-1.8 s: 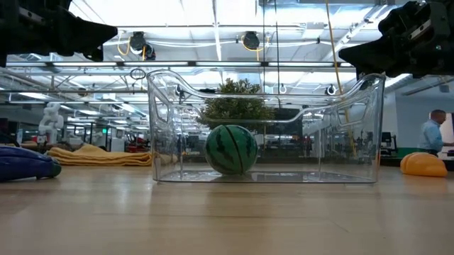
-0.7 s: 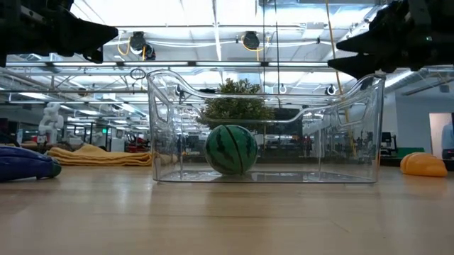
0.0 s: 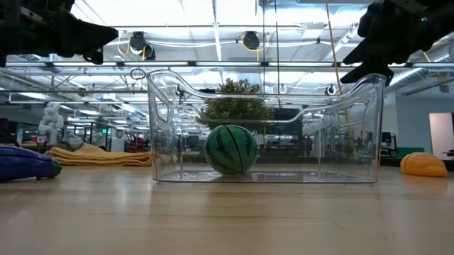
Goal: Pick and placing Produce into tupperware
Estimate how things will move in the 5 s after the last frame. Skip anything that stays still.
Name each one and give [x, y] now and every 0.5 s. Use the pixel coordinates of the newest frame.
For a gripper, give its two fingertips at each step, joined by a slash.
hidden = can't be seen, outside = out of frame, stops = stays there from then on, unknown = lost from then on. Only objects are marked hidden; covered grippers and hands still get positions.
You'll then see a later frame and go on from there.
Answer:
robot's left gripper: [117, 33]/[116, 32] [117, 33]/[116, 32] [117, 34]/[116, 34] [117, 36]/[115, 36] [117, 41]/[116, 40] [126, 43]/[125, 42] [127, 35]/[127, 34] [127, 34]/[127, 34] [127, 37]/[127, 36] stops
robot's right gripper: [344, 61]/[343, 78] [361, 76]/[362, 93] [377, 71]/[382, 87] [397, 97]/[379, 105] [401, 105]/[371, 105] [408, 110]/[375, 108] [426, 110]/[388, 107] [434, 131]/[397, 126] [436, 137]/[400, 131] [438, 138]/[400, 133] [443, 148]/[404, 143]

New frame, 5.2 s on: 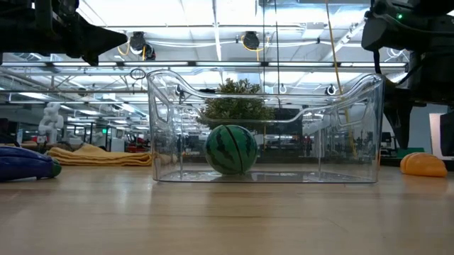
orange toy bread: [423, 165] [422, 165] [416, 164] [409, 158] [384, 128] [360, 97] [359, 57] [363, 26] [363, 13] [360, 23] [360, 30]
robot's right gripper: [443, 148]/[404, 143] [438, 159]/[400, 153] [428, 167]/[392, 159] [419, 165]/[391, 158] [388, 137]/[362, 128] [368, 104]/[344, 96] [371, 55]/[347, 58] [367, 12]/[350, 24] outside/[354, 13] [362, 18]/[348, 34] [362, 27]/[348, 43]

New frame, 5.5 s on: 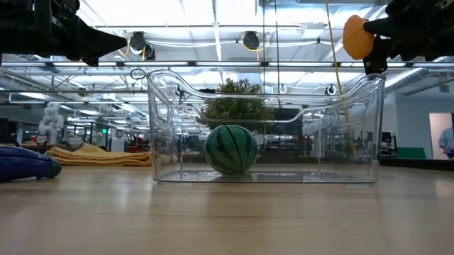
orange toy bread: [359, 38] [347, 36] [336, 35] [322, 34] [308, 35] [295, 37] [291, 43] [287, 49] [285, 64] [283, 84] [277, 92]
robot's left gripper: [127, 42]/[127, 42] [127, 42]/[127, 42] [127, 42]/[127, 42] [127, 43]/[127, 42] [127, 44]/[127, 43] [127, 45]/[127, 44] [127, 45]/[127, 44] [127, 46]/[127, 45] [127, 50]/[126, 49] [127, 52]/[126, 52] [126, 53]/[126, 53]
robot's right gripper: [362, 27]/[348, 43] [360, 28]/[346, 44] [341, 27]/[330, 43] [325, 23]/[316, 38] [309, 26]/[302, 41] [295, 26]/[290, 41] [290, 29]/[285, 44] [289, 39]/[283, 53] [289, 50]/[287, 63] [281, 70]/[276, 82] [284, 88]/[277, 96]

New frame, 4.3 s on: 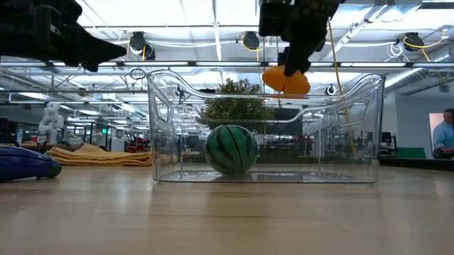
orange toy bread: [286, 81] [279, 90] [275, 95] [276, 96] [279, 106] [281, 119] [281, 126] [283, 132] [283, 136] [281, 140] [289, 151]
clear plastic bin: [266, 131] [266, 131] [266, 131] [266, 131] [266, 131] [266, 131] [266, 131] [266, 131] [266, 131] [266, 131] [275, 132]
robot's right gripper: [289, 73]/[286, 85] [284, 82]/[277, 91] [282, 90]/[276, 99] [280, 93]/[273, 102] [285, 102]/[277, 108] [287, 113]/[279, 119] [286, 122]/[279, 127] [288, 130]/[280, 133] [288, 130]/[280, 134] [285, 135]/[278, 138] [292, 148]/[285, 150]

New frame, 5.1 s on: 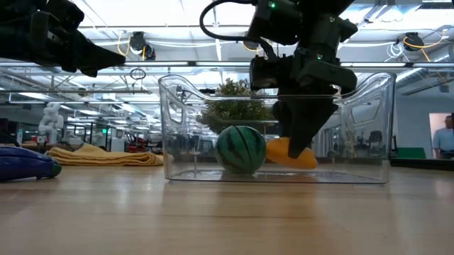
robot's right gripper: [293, 150]/[287, 151] [295, 150]/[286, 151] [298, 150]/[287, 151] [297, 150]/[287, 151] [294, 151]/[286, 151] [294, 158]/[287, 157] [294, 158]/[286, 157] [295, 158]/[286, 157] [295, 157]/[286, 156] [285, 140]/[277, 142] [284, 135]/[278, 135]

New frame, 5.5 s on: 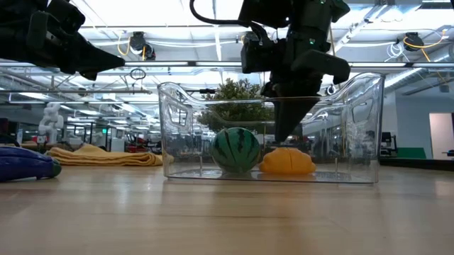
robot's left gripper: [125, 63]/[124, 62] [125, 63]/[124, 62] [125, 63]/[124, 62] [124, 66]/[124, 66] [125, 67]/[124, 66] [125, 66]/[124, 66] [125, 66]/[124, 66] [125, 67]/[124, 66] [125, 66]/[124, 66] [125, 61]/[124, 61] [116, 5]/[115, 4]
robot's right gripper: [283, 135]/[283, 135] [280, 109]/[280, 109] [270, 28]/[270, 28] outside outside outside outside [351, 10]/[351, 10] [352, 29]/[352, 29] [354, 44]/[354, 44] [354, 45]/[354, 45]

